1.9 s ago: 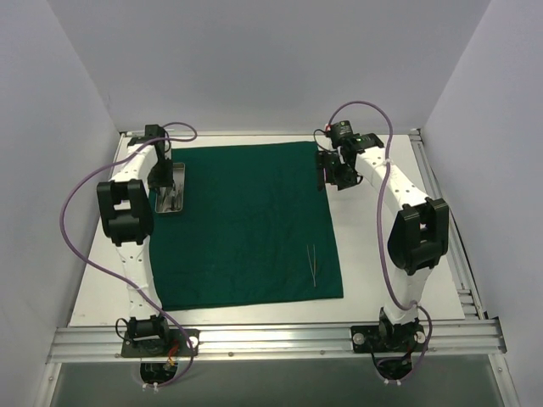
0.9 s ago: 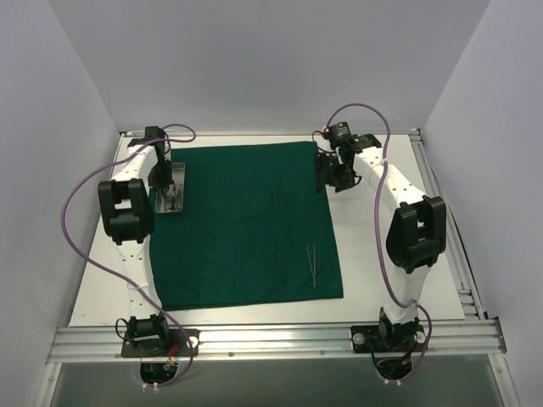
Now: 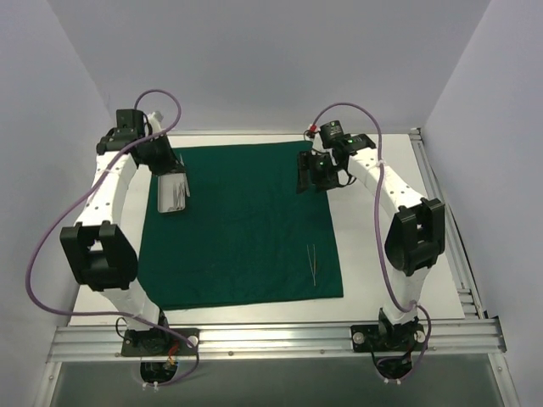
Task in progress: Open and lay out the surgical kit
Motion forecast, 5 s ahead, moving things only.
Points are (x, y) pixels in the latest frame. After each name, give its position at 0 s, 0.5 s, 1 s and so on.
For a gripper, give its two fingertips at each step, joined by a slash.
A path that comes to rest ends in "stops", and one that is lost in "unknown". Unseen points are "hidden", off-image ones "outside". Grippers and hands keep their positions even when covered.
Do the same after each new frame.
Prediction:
steel tweezers: (184, 176) (223, 178) (249, 179) (257, 187) (271, 210) (285, 233) (293, 250) (299, 261) (301, 265) stops
robot's left gripper: (184, 171)/(184, 171) (243, 178)/(243, 178) (249, 170)/(249, 170) (253, 171)/(253, 171) (245, 177)/(248, 171) (199, 196)/(213, 189) (190, 208)/(206, 201) (191, 210)/(206, 203) stops
robot's right gripper: (298, 192)/(313, 192) (257, 183)/(267, 183) (251, 192)/(257, 194) (252, 192)/(254, 192) (257, 198)/(257, 198) (285, 246)/(285, 246) (298, 272)/(299, 272) (301, 271)/(301, 271) (304, 277)/(304, 277) (303, 278)/(306, 278) (300, 272)/(308, 271)

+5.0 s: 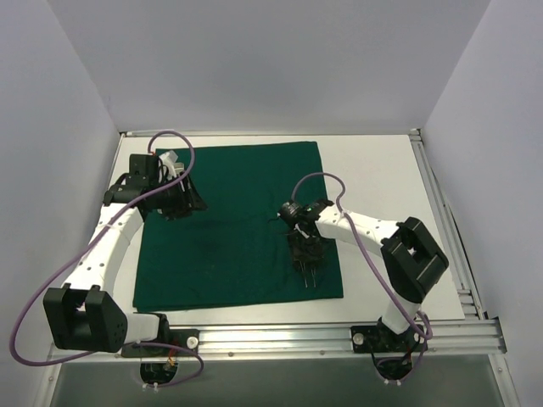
steel tweezers: hidden hidden (178, 191) (178, 191) (178, 191) (178, 191) (178, 191) (178, 190) (177, 179) (204, 190) (233, 208)
robot's left gripper: (191, 213)/(207, 206) (177, 204)/(192, 199) (175, 194)/(182, 192) (170, 185)/(176, 183) (172, 182)/(178, 180) (176, 183)/(181, 181) (179, 187)/(182, 186) (180, 186)/(180, 186) (173, 171)/(173, 171) (196, 177)/(196, 177) (230, 196)/(230, 196)
robot's right gripper: (299, 269)/(307, 269) (300, 213)/(309, 212) (318, 193)/(327, 193) (333, 190)/(341, 190) (332, 188)/(341, 189) (331, 189)/(339, 190) (330, 193)/(338, 194) (329, 195)/(337, 196) (324, 193)/(332, 194) (289, 198)/(300, 197) (259, 201)/(271, 198)

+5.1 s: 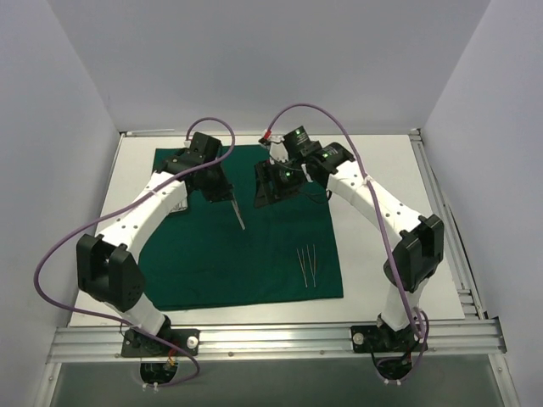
steel tweezers: (237, 210) (240, 210) (242, 209) (249, 222) (262, 238) (284, 260) (287, 264) (286, 266) (285, 266) (287, 267) (292, 269)
robot's left gripper: (231, 197)/(231, 197) (236, 198)/(236, 198) (235, 197)/(235, 197) (233, 201)/(241, 196) (200, 203)/(220, 193) (194, 222)/(212, 212) (193, 225)/(211, 216) (187, 228)/(206, 221) (186, 235)/(206, 232) stops
robot's right gripper: (255, 206)/(267, 202) (243, 225)/(251, 221) (245, 229)/(250, 226) (248, 230)/(248, 230) (268, 250)/(268, 250) (286, 275)/(286, 275) (291, 277)/(291, 277) (289, 279)/(289, 279) (290, 279)/(290, 279) (291, 278)/(291, 278) (295, 285)/(295, 285)

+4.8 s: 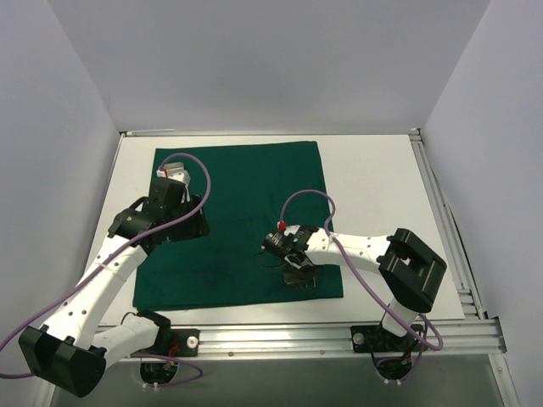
robot's left gripper: (189, 234)/(209, 230) (189, 233)/(209, 229) (187, 233)/(208, 228) (178, 217)/(197, 212) (167, 198)/(177, 196) (168, 194)/(176, 193) (170, 199)/(179, 197) (173, 203)/(180, 201) (172, 202)/(174, 202) (173, 200)/(174, 199) (169, 191)/(171, 190)
robot's right gripper: (296, 286)/(296, 286) (294, 284)/(295, 284) (292, 284)/(297, 284) (284, 229)/(291, 228) (300, 206)/(306, 206) (316, 199)/(321, 199) (315, 200)/(321, 200) (314, 201)/(319, 201) (313, 202)/(318, 202) stops

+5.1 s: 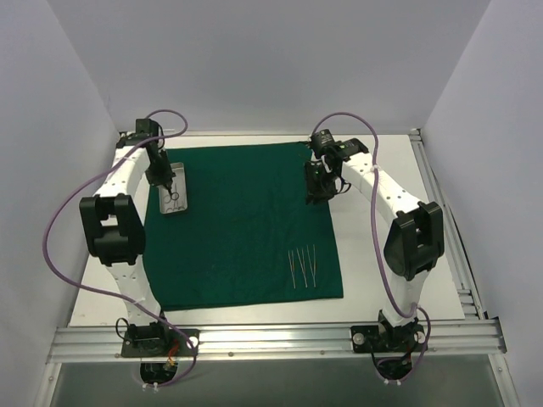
steel surgical scissors: (167, 183) (183, 190) (214, 209) (226, 224) (239, 243) (243, 249) stops
robot's left gripper: (168, 188)/(170, 187) (181, 188)/(183, 188) (217, 213)/(219, 213) (221, 214)/(222, 214) (224, 215)/(224, 215) (203, 217)/(208, 216) (191, 234)/(201, 230) (177, 236)/(189, 230) (177, 242)/(189, 236) (168, 237)/(180, 231) (168, 237)/(180, 232)
robot's right gripper: (308, 203)/(313, 203) (288, 193)/(294, 193) (239, 192)/(248, 193) (225, 191)/(234, 192) (220, 202)/(226, 203) (243, 213)/(251, 212) (237, 243)/(247, 237) (237, 250)/(242, 241) (239, 247)/(241, 239) (240, 252)/(241, 245) (242, 253)/(244, 245)

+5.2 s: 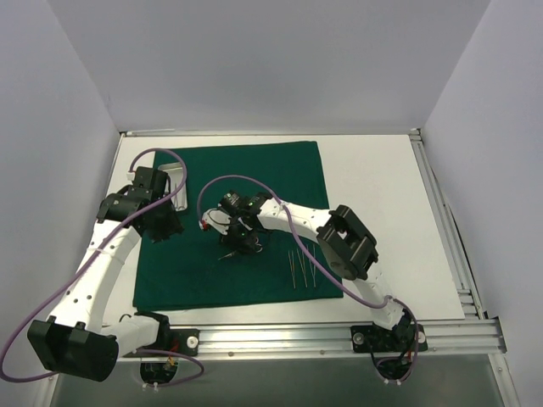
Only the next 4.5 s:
robot's right gripper: (241, 253)/(243, 245) (242, 250)/(242, 246) (243, 247)/(243, 245) (247, 237)/(247, 237) (256, 250)/(256, 250) (248, 242)/(252, 238) (245, 245)/(249, 239) (245, 250)/(248, 245) (246, 248)/(246, 247) (248, 252)/(249, 251)

